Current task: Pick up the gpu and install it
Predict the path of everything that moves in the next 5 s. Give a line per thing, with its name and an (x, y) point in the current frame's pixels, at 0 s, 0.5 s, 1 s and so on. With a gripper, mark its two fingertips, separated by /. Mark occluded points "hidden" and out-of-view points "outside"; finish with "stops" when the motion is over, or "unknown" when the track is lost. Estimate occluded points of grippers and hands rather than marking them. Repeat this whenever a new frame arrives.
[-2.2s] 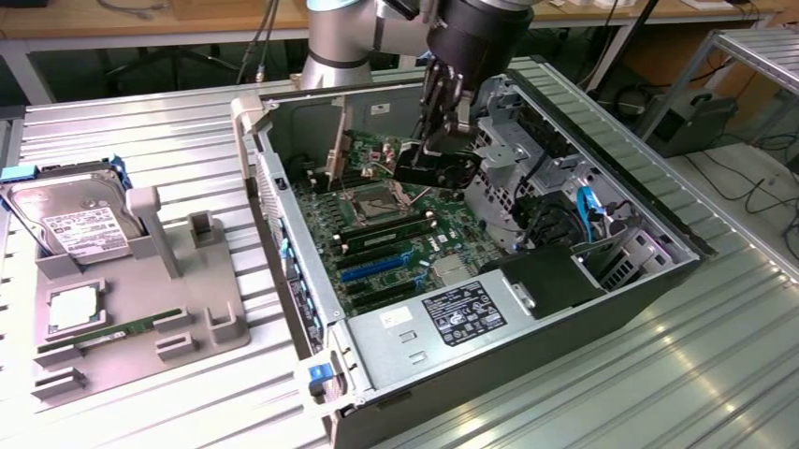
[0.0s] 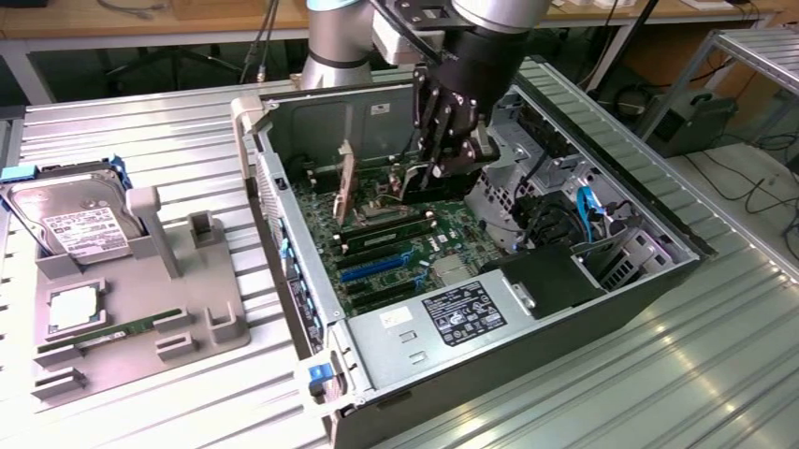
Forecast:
graphics card: (411, 183) (406, 190) (395, 200) (393, 206) (391, 213) (385, 227) (379, 241) (373, 254) stops
gripper: (425, 172)/(431, 183) (422, 179)/(429, 190) (410, 187)/(416, 199) (404, 193)/(410, 204) (403, 199)/(409, 210) (390, 229)/(396, 241) (384, 241)/(389, 251) (380, 250)/(386, 260) (378, 240)/(389, 264) (379, 229)/(391, 253) (377, 230)/(384, 243)

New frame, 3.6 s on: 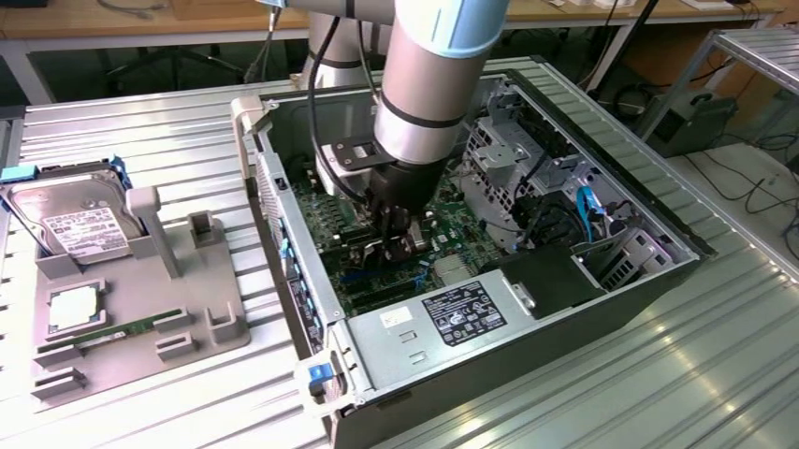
gripper: (379, 248)/(386, 262) (378, 238)/(390, 262) (379, 227)/(391, 251) (377, 232)/(382, 241) (380, 236)/(380, 236) (380, 236)/(380, 236) (380, 236)/(380, 236) (380, 236)/(380, 236) (375, 237)/(375, 237) stops

